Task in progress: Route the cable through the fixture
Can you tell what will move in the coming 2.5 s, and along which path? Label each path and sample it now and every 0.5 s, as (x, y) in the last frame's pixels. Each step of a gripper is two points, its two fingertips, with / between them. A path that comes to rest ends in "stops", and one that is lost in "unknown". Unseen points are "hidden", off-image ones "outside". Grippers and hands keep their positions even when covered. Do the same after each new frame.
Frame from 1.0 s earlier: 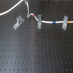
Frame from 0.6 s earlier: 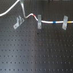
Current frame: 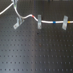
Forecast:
white cable with colored bands: (31, 15) (30, 17) (29, 16) (29, 16) (29, 15) (30, 14)
robot gripper: (14, 8)/(16, 8) (13, 13)/(15, 13) (16, 14)/(18, 14) (17, 14)/(19, 14) (18, 14)/(20, 13) (16, 16)/(17, 15)

